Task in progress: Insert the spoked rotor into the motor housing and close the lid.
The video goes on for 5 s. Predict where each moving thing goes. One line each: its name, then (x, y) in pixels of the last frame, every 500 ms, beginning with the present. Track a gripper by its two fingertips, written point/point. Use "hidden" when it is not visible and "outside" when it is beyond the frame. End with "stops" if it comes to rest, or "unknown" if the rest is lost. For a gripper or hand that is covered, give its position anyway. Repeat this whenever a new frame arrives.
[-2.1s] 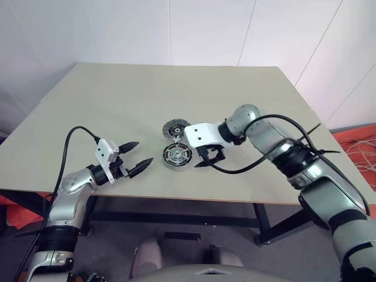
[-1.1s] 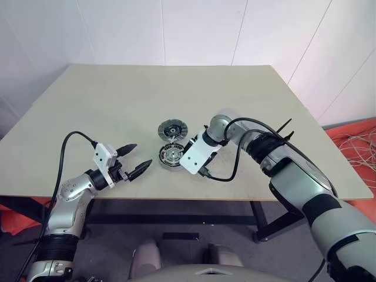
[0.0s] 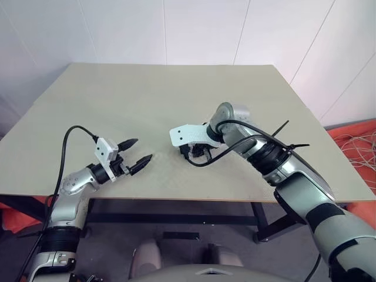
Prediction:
round motor housing with lid: (195, 143) (184, 145) (180, 146) (179, 146) (179, 146) (179, 146) (179, 146) (179, 145) (183, 142) (188, 145) (187, 147)
right gripper: (192, 153)/(189, 147) (181, 154)/(180, 147) (179, 155)/(178, 148) (183, 161)/(178, 149) (188, 170)/(178, 149) (191, 171)/(180, 149) (193, 170)/(182, 148) (185, 155)/(181, 147) (184, 152)/(180, 145) (191, 156)/(186, 149) (191, 158)/(182, 136)

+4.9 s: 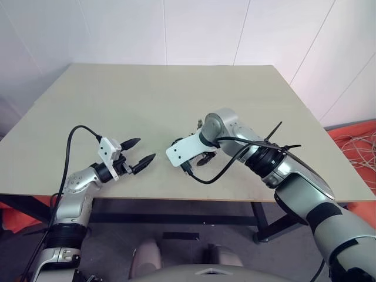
right gripper: (196, 165)/(186, 145) (171, 127)/(169, 101) (186, 110)/(189, 91) (219, 124)/(222, 122) (197, 136)/(199, 134) (186, 148)/(188, 144) (180, 138)/(187, 130) (174, 145)/(186, 129) (175, 152)/(186, 135) stops

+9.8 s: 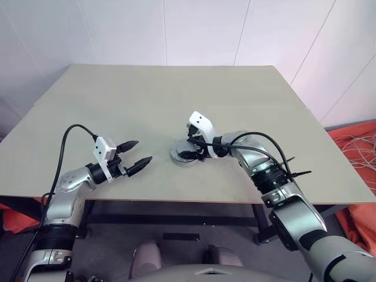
left gripper: (139, 142)/(153, 156) (139, 142)/(153, 156) (142, 142)/(153, 153) (154, 143)/(160, 150) (167, 143)/(169, 148) (177, 143)/(177, 146) (180, 143)/(180, 145) (182, 143)/(182, 146) (182, 144)/(182, 146) (180, 143)/(179, 146) (171, 142)/(170, 145)
right gripper: (177, 155)/(187, 140) (177, 155)/(186, 139) (177, 155)/(186, 139) (177, 155)/(186, 139) (177, 155)/(186, 139) (177, 155)/(187, 139) (182, 152)/(191, 140) (202, 143)/(201, 141) (207, 155)/(198, 144) (201, 154)/(197, 148) (200, 153)/(197, 147)

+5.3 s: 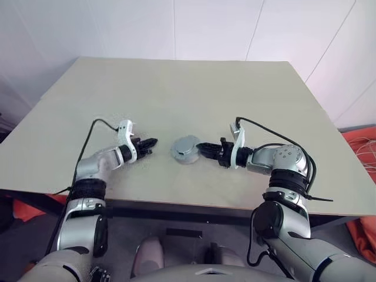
round motor housing with lid: (186, 149) (182, 139) (176, 132) (172, 129) (171, 129) (171, 129) (169, 129) (156, 123) (119, 112) (114, 124) (114, 129)
left gripper: (157, 139)/(156, 143) (160, 130)/(159, 141) (168, 126)/(167, 144) (172, 125)/(168, 140) (172, 125)/(167, 139) (171, 125)/(167, 139) (170, 125)/(165, 139) (157, 119)/(154, 133) (120, 106)/(122, 118) (113, 117)/(115, 126) (110, 119)/(116, 130)
right gripper: (199, 152)/(196, 145) (197, 144)/(193, 137) (191, 138)/(188, 130) (188, 135)/(184, 127) (188, 135)/(184, 127) (187, 135)/(183, 127) (183, 136)/(178, 124) (194, 146)/(185, 135) (193, 146)/(190, 143) stops

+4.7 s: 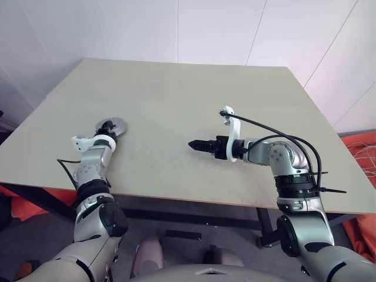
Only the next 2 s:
left gripper: (110, 121)/(113, 129) (110, 117)/(118, 131) (122, 121)/(133, 133) (137, 125)/(151, 135) (143, 125)/(160, 135)
right gripper: (192, 146)/(188, 143) (191, 147)/(188, 144) (195, 147)/(198, 141) (201, 147)/(210, 136) (205, 147)/(219, 135)

